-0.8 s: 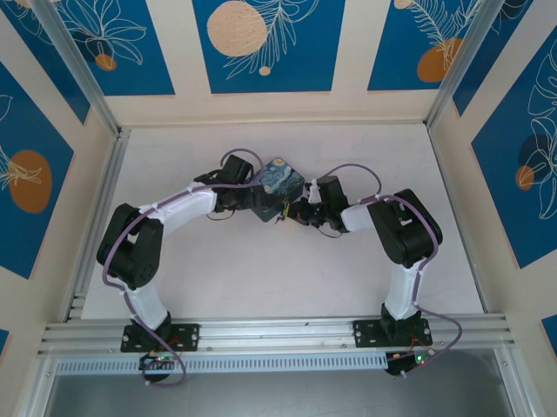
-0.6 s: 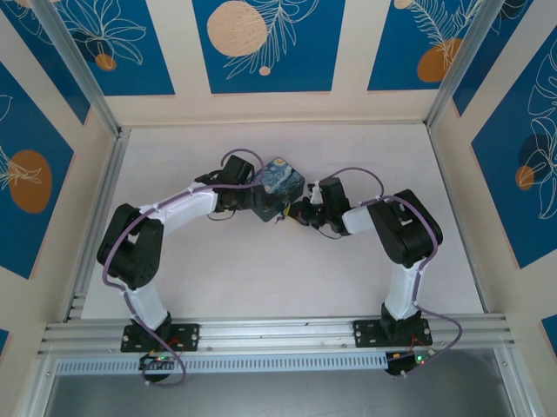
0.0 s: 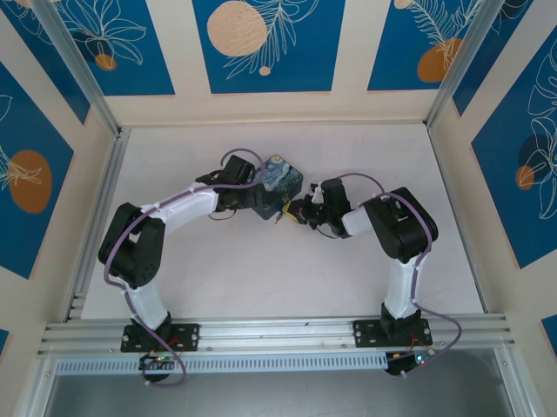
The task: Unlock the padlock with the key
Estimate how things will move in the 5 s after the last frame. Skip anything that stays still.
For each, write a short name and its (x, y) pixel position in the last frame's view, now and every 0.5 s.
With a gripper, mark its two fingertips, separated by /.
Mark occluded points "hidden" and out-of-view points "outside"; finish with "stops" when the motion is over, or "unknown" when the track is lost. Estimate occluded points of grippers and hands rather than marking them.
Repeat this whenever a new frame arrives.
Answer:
small blue padlock: (281, 213) (285, 203) (289, 198) (288, 200) (289, 201) (288, 201) (287, 199) stops
small silver key: (278, 220) (282, 209) (288, 206) stops
robot's right gripper: (286, 209)/(286, 209) (289, 198)/(289, 198) (302, 195)/(302, 195) (295, 195)/(298, 199) (288, 203)/(292, 207) (286, 199)/(291, 204) (288, 200)/(289, 201) (289, 200)/(289, 200) (291, 195)/(291, 195) (290, 192)/(294, 195) (288, 197)/(293, 201)

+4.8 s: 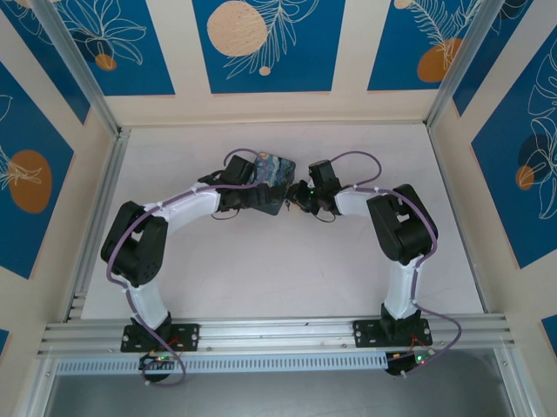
small blue padlock: (288, 196) (288, 195) (287, 194) (289, 190) (299, 182) (315, 202) (319, 207) stops
small silver key: (288, 205) (288, 204) (288, 202) (288, 198) (296, 188) (311, 208) (314, 214) stops
robot's left gripper: (236, 204)/(264, 198) (236, 203)/(264, 198) (237, 203)/(265, 198) (237, 203)/(265, 198) (237, 204)/(265, 198) (239, 205)/(267, 200) (233, 196)/(262, 190) (169, 193)/(204, 190) (147, 215)/(179, 212) (162, 204)/(192, 204) (167, 200)/(196, 201)
robot's right gripper: (288, 196)/(294, 200) (287, 195)/(292, 198) (288, 194)/(289, 195) (290, 192)/(290, 192) (300, 175)/(301, 175) (325, 207)/(325, 207) (342, 217)/(351, 225) (356, 177)/(382, 194) (374, 189)/(403, 200) (357, 197)/(385, 199) (353, 194)/(381, 195)

